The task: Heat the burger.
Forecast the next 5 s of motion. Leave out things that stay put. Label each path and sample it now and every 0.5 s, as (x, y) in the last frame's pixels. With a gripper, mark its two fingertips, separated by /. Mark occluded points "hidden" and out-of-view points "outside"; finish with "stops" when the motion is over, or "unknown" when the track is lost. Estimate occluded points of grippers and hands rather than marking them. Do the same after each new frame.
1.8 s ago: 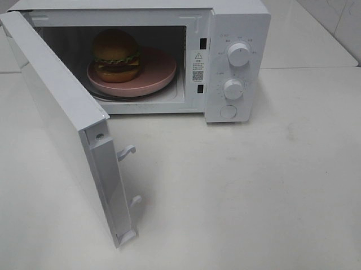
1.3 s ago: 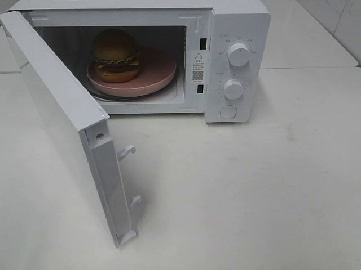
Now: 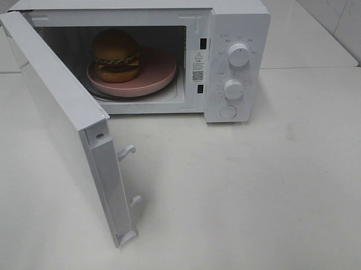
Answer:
white microwave door: (69, 123) (69, 123) (69, 123) (69, 123) (69, 123) (69, 123) (69, 123) (69, 123) (69, 123) (96, 103) (108, 87)
left gripper: outside outside outside outside outside outside outside outside (19, 89)/(22, 96) (58, 84)/(62, 90) (93, 72)/(98, 76)

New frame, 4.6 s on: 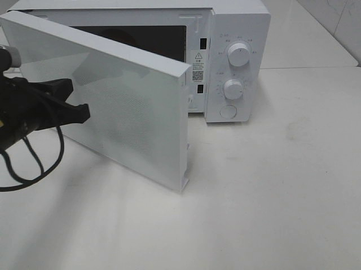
white microwave door: (103, 98) (109, 85) (115, 71) (116, 69) stops
left gripper: (68, 82)/(72, 88) (100, 69)/(104, 73) (131, 56)/(137, 58) (143, 62)/(149, 64) (135, 80)/(141, 80) (102, 107)/(108, 103) (41, 133)/(48, 124) outside outside outside outside

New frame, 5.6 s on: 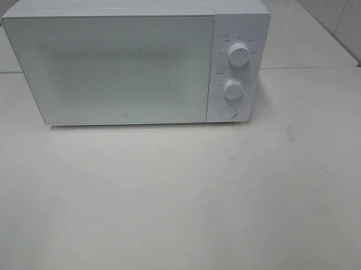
right gripper: outside outside outside outside outside (333, 46)/(337, 38) (306, 57)/(310, 50) (272, 71)/(277, 65) (241, 99)/(249, 99) (228, 113)/(250, 115) (220, 100)/(251, 102)

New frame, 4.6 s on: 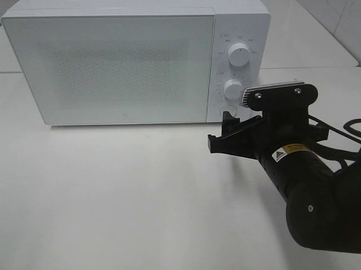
right gripper: (226, 115)/(252, 116) (219, 98)/(250, 100) (214, 90)/(248, 91) (215, 87)/(247, 88) (221, 89)/(244, 89) (223, 89)/(243, 89) (223, 89)/(243, 89) (223, 87)/(242, 92) (226, 83)/(240, 95) (228, 81)/(237, 97) (230, 80)/(235, 98)

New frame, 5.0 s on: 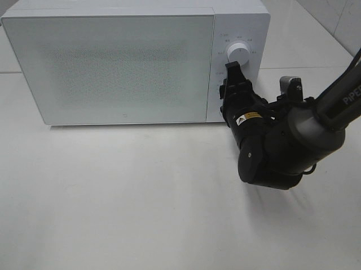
right gripper: (230, 80)/(235, 98) (233, 80)/(232, 99) (234, 80)/(231, 99) (235, 80)/(231, 99) (234, 80)/(231, 101) (230, 81)/(231, 107) (226, 78)/(234, 110) (220, 91)/(231, 103) (232, 125)/(244, 113) (273, 150)/(276, 141) (323, 150)/(319, 138)

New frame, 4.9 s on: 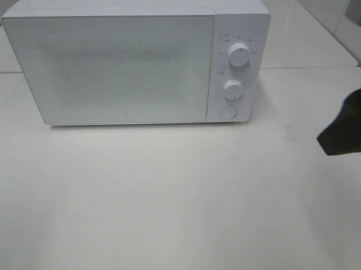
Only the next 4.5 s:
right gripper: (323, 150)/(319, 138) outside outside outside outside outside outside (301, 61)/(305, 52) (283, 73)/(287, 65) (255, 101)/(261, 98)

